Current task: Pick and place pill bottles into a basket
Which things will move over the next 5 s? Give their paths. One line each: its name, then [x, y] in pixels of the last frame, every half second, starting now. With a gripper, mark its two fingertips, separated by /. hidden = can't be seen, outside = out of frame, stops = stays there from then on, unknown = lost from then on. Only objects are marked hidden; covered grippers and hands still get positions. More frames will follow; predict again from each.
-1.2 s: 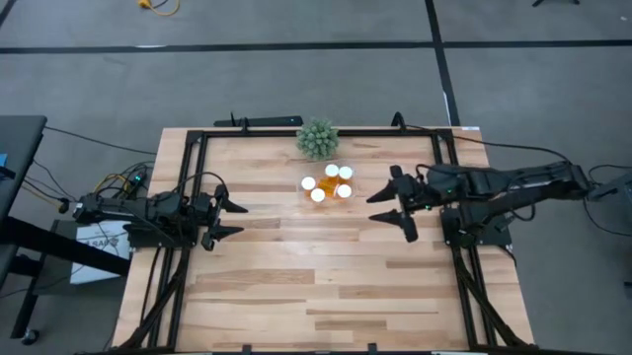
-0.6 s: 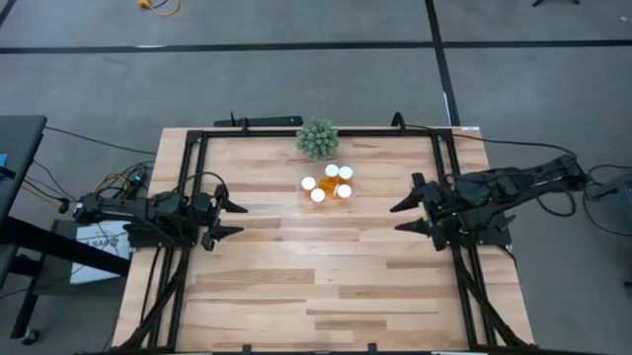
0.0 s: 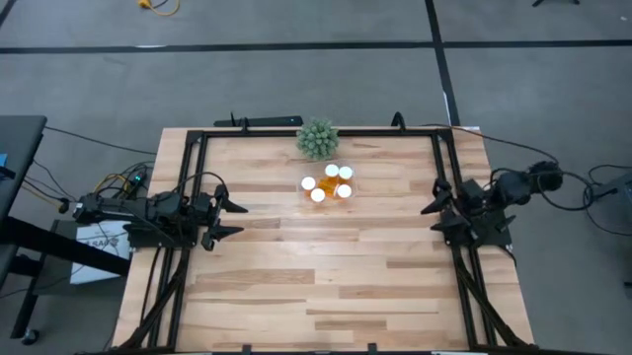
robot's right gripper: [430, 227]/[421, 214] [443, 225]/[432, 213] [428, 240]/[420, 231] [416, 248]/[410, 240] [410, 250]/[404, 241] stops

